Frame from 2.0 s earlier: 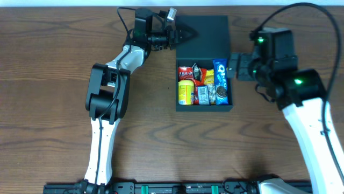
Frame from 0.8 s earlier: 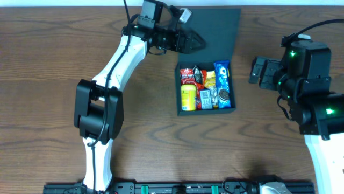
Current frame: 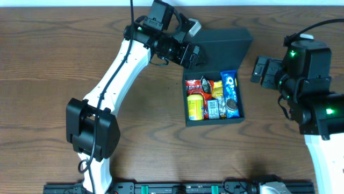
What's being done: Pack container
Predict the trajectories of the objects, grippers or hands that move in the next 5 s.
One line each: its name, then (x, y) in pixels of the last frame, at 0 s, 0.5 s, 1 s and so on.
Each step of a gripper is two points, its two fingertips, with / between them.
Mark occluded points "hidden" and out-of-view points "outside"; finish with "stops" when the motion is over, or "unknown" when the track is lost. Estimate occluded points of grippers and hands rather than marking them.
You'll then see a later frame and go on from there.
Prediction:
dark green box with hinged lid: (216, 76) (217, 81) (215, 103) (215, 101) (215, 100) (214, 102) (214, 103) (214, 103) (214, 97) (214, 93) (213, 93)
robot's left gripper: (189, 55)/(206, 63) (195, 64)/(213, 78) (192, 79)/(212, 96) (147, 96)/(174, 112) (160, 126)/(184, 142) (186, 137)/(207, 157) (210, 140)/(227, 162) (210, 146)/(224, 168) (199, 132)/(213, 152) (195, 123)/(209, 143) (174, 92)/(197, 110)
robot's right gripper: (258, 61)/(292, 67) (262, 60)/(297, 67) (262, 61)/(297, 68) (243, 68)/(273, 73) (217, 88)/(245, 87) (212, 91)/(238, 90) (211, 89)/(237, 89) (213, 87)/(238, 87) (213, 86)/(239, 86) (214, 84)/(240, 85) (227, 72)/(255, 75)

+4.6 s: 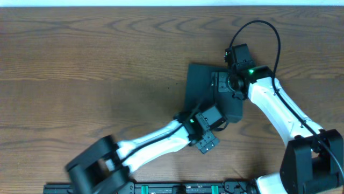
dark green box with hinged lid: (213, 93) (213, 93) (213, 93) (209, 94) (199, 98) (196, 99) (192, 100) (183, 98) stops
robot's left gripper: (195, 121)/(209, 141) (161, 85)/(185, 99) (148, 82)/(171, 91) (149, 83)/(172, 91) (126, 83)/(150, 88) (131, 80)/(154, 84) (138, 80)/(160, 84) (130, 79)/(152, 82) (128, 81)/(151, 83) (125, 78)/(149, 81) (112, 79)/(140, 83)
robot's right gripper: (214, 84)/(240, 85) (238, 69)/(266, 75) (249, 75)/(274, 84) (242, 78)/(266, 86) (224, 79)/(248, 85) (225, 89)/(250, 95) (221, 92)/(245, 98) (211, 91)/(235, 94) (210, 90)/(235, 93) (217, 87)/(241, 91) (237, 75)/(267, 76)

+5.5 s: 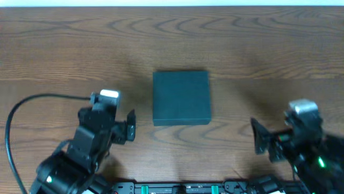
robot's left gripper: (100, 107)/(132, 112) (97, 130)/(127, 133) (99, 132)/(129, 135) (99, 132)/(129, 135) (99, 132)/(129, 135) (99, 132)/(129, 135) (99, 132)/(129, 135) (99, 132)/(129, 135) (102, 122)/(130, 124) (97, 139)/(124, 142) (98, 145)/(124, 151)
robot's right gripper: (252, 119)/(288, 111) (256, 133)/(292, 126) (252, 129)/(282, 130) (253, 125)/(286, 122) (243, 133)/(274, 128) (236, 141)/(264, 136) (234, 145)/(261, 140) stops

